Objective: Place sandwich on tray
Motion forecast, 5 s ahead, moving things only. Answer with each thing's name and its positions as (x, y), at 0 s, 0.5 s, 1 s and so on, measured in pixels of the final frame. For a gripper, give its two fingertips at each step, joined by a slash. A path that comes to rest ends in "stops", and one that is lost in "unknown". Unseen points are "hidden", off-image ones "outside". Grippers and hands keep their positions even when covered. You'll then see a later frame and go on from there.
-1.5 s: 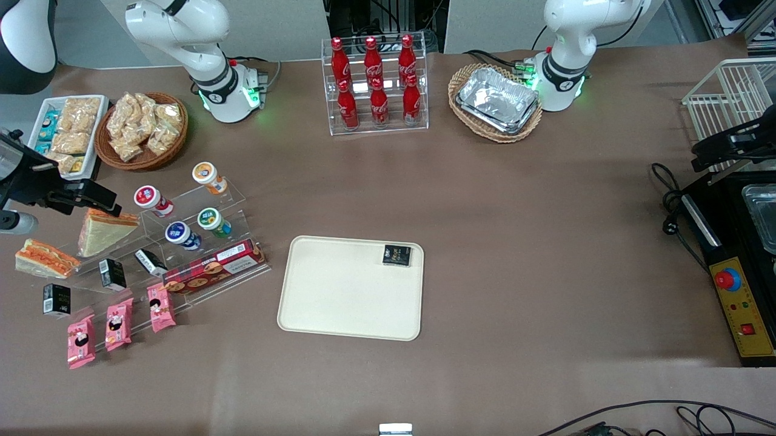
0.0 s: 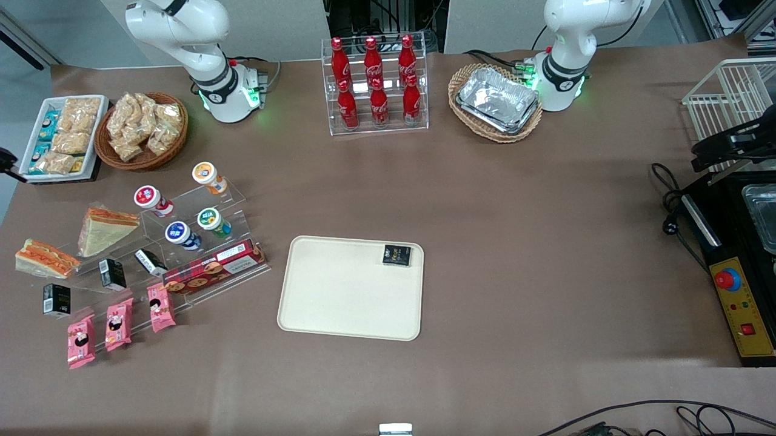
wrapped triangular sandwich: (46, 258) (46, 258) (46, 258) (46, 258) (46, 258) (46, 258) (46, 261) (58, 268) (76, 277) (218, 291) (309, 302)
black two-finger gripper: (25, 180)/(17, 160) outside outside (6, 262)/(33, 223) (13, 267)/(39, 229) (23, 275)/(49, 237) (24, 273)/(43, 245) (35, 275)/(50, 252) (52, 281)/(66, 258) (198, 300)/(216, 273) (308, 311)/(321, 290)

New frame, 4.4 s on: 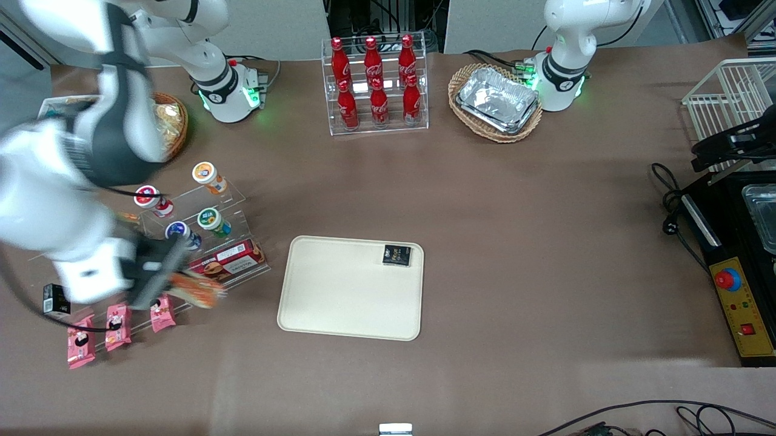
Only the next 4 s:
wrapped triangular sandwich: (193, 288) (304, 301) (327, 308) (338, 310) (347, 305) stops
black two-finger gripper: (167, 298)/(187, 269) (302, 309)/(315, 287) (329, 315)/(341, 299) (341, 320)/(356, 303) (347, 320)/(366, 300) (348, 314)/(369, 288) (299, 272)/(324, 246) (182, 221)/(219, 199) (50, 189)/(104, 171)

